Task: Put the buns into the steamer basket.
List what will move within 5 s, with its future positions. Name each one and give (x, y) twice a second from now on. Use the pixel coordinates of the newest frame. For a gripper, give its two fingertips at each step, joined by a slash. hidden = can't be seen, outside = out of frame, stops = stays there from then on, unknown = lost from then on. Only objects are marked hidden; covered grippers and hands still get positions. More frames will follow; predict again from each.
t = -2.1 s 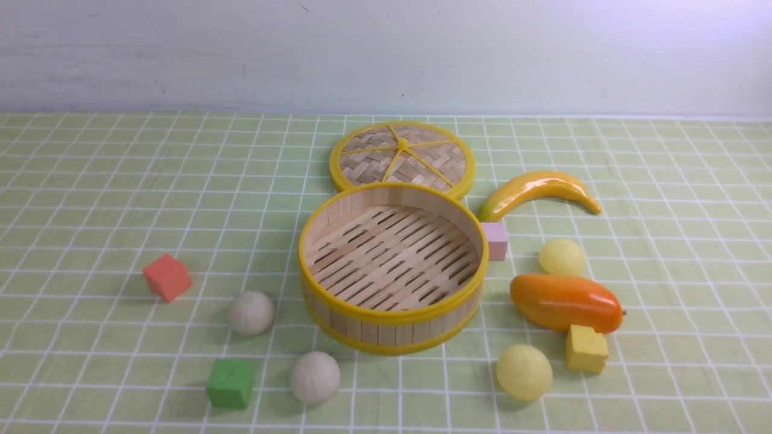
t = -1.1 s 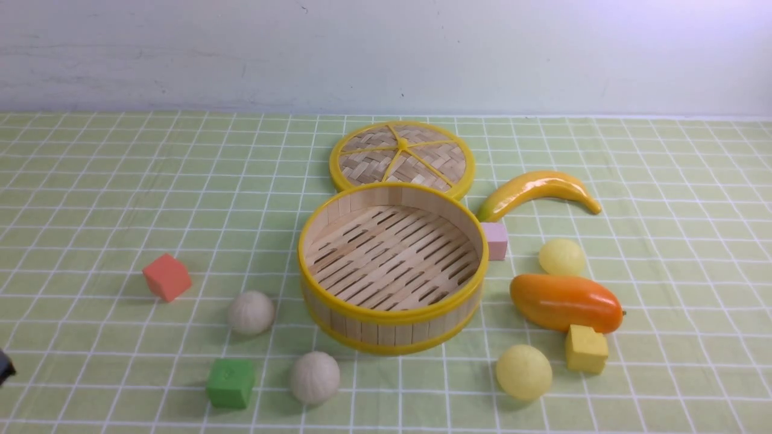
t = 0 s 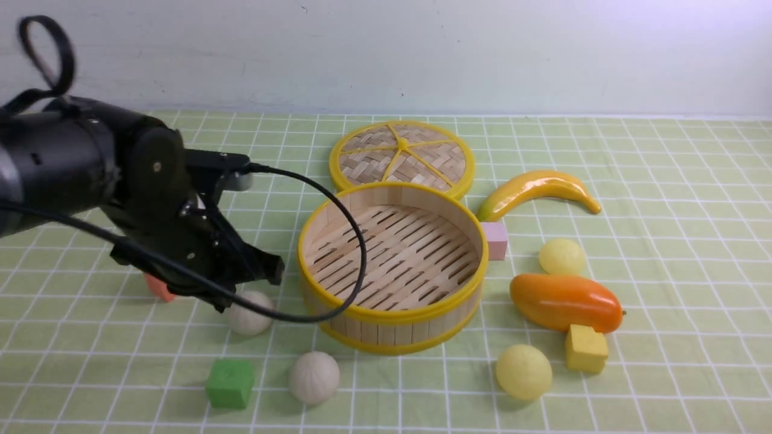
white bun: (251, 312) (248, 312) (246, 312) (337, 230) (344, 250) stops
white bun: (315, 377) (315, 377) (315, 377) (315, 377) (315, 377) (315, 377) (314, 378) (311, 380) (350, 309) (381, 275) (384, 285)
robot's left gripper: (230, 296)/(230, 296) (245, 284)/(269, 289) (252, 292)/(253, 292) (341, 207)/(342, 207) (331, 206)/(367, 215) (302, 325)/(302, 325) (303, 356)/(326, 367) (313, 363)/(319, 365) (366, 268)/(366, 268) (378, 268)/(396, 275) (350, 152)/(357, 154)

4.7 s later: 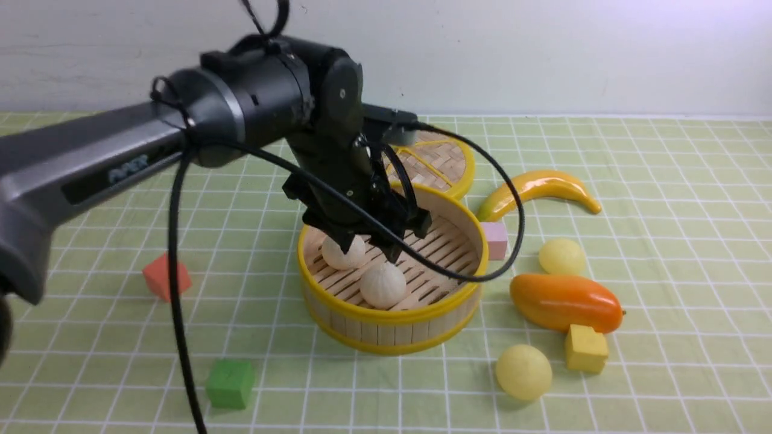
yellow bun: (523, 373) (523, 373) (523, 373) (523, 373) (523, 373) (523, 373) (523, 373) (493, 323) (442, 258) (435, 277) (434, 277)
robot's left gripper: (358, 240)/(399, 254) (287, 202)/(287, 202) (164, 380)/(164, 380) (161, 403)/(161, 403) stops
robot's right gripper: outside outside outside outside (659, 396)/(666, 395) (507, 366)/(540, 358) (504, 367)/(527, 360) (516, 328)/(518, 327) (436, 250)/(440, 248) (442, 223)/(480, 205) (559, 245)/(586, 243)

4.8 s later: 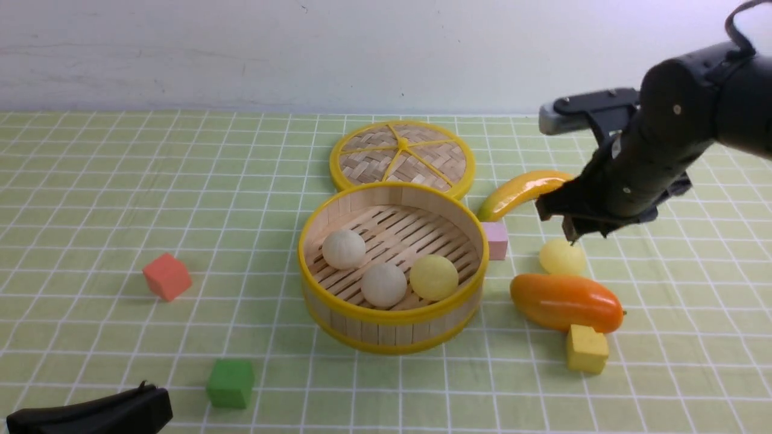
yellow bun: (562, 259) (562, 259) (524, 218) (448, 202) (406, 230) stops
robot's left gripper: (158, 402)/(163, 405) (158, 402)/(164, 405) (157, 402)/(165, 406) (156, 401)/(165, 406) (156, 401)/(166, 406) (155, 401)/(167, 406) (154, 401)/(167, 407) (154, 400)/(168, 407) (153, 401)/(168, 409) (153, 403)/(170, 411) (143, 373)/(161, 381)
robot's right gripper: (564, 233)/(595, 226) (553, 246)/(579, 244) (566, 244)/(568, 244) (435, 188)/(437, 188) (396, 213)/(427, 206) (530, 179)/(546, 176) (671, 302)/(671, 302) (771, 290)/(771, 290) outside stops

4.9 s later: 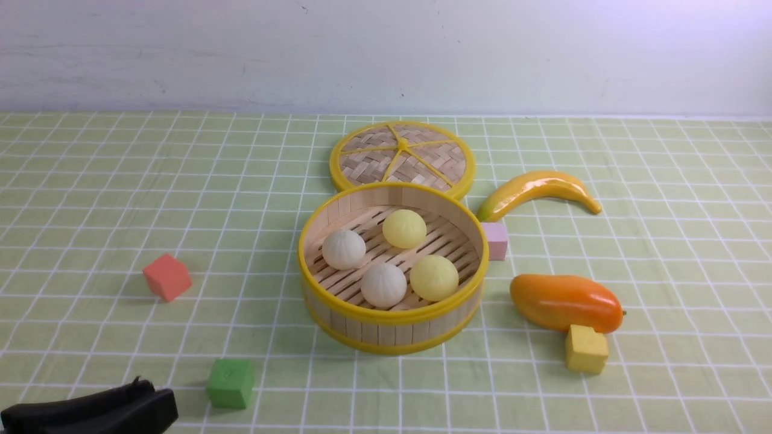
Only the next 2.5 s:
robot's left gripper: (151, 398)/(169, 406) outside outside outside stops

